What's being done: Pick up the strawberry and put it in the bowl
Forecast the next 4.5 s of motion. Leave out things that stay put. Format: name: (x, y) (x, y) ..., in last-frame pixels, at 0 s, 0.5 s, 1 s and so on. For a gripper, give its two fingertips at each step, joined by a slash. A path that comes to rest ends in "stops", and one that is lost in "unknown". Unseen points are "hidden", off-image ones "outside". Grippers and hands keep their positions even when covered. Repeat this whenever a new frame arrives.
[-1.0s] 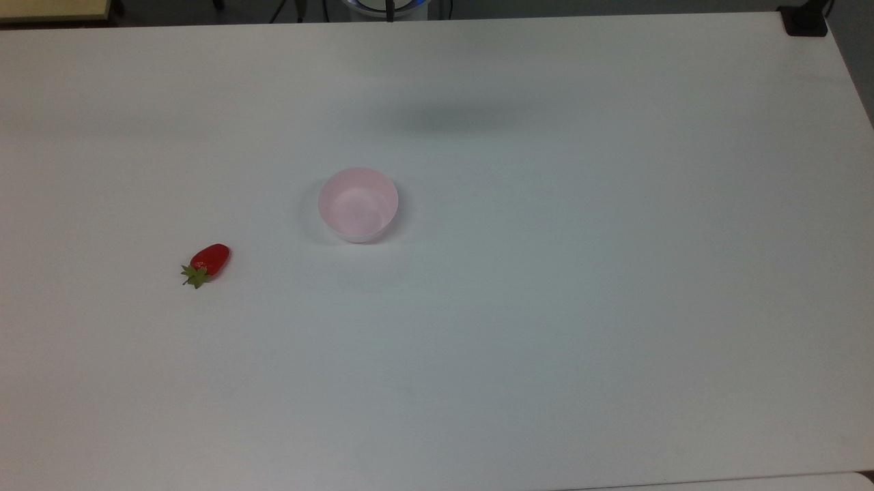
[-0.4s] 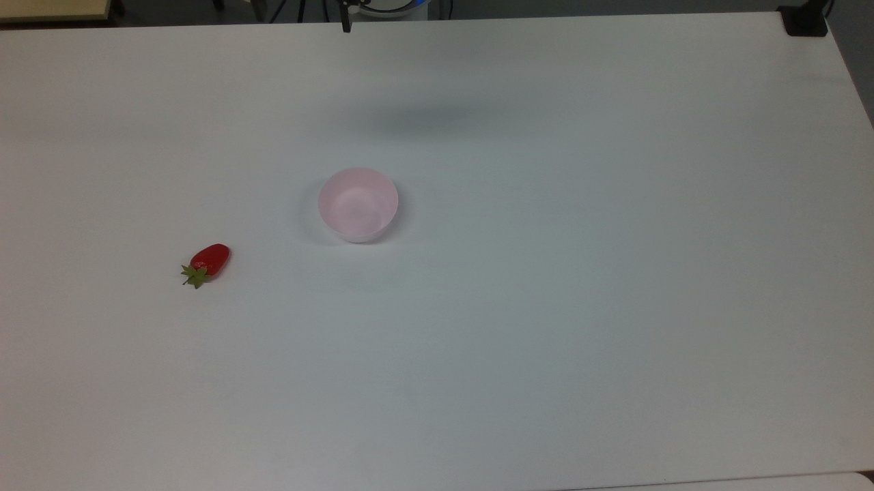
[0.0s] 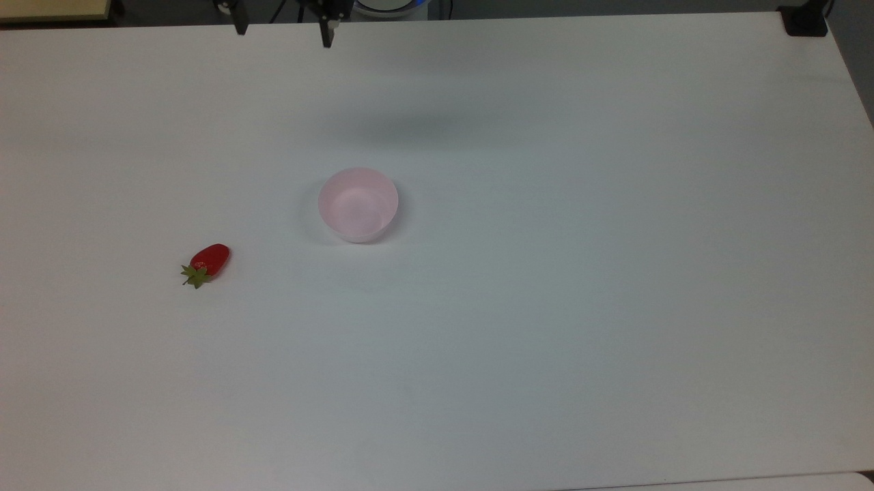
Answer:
red toy strawberry: (206, 263) (206, 263) (206, 263) (206, 263) (204, 265) (213, 249) (269, 205) (338, 193) (367, 203) (367, 201)
gripper: (246, 32)/(323, 43) (212, 119)/(284, 134) (200, 208)/(262, 226) (189, 245)/(232, 268) (195, 256)/(228, 276) (183, 258)/(211, 267) (256, 207)/(287, 207) (326, 196)/(356, 193) (324, 187)/(384, 183) (330, 88)/(401, 96)

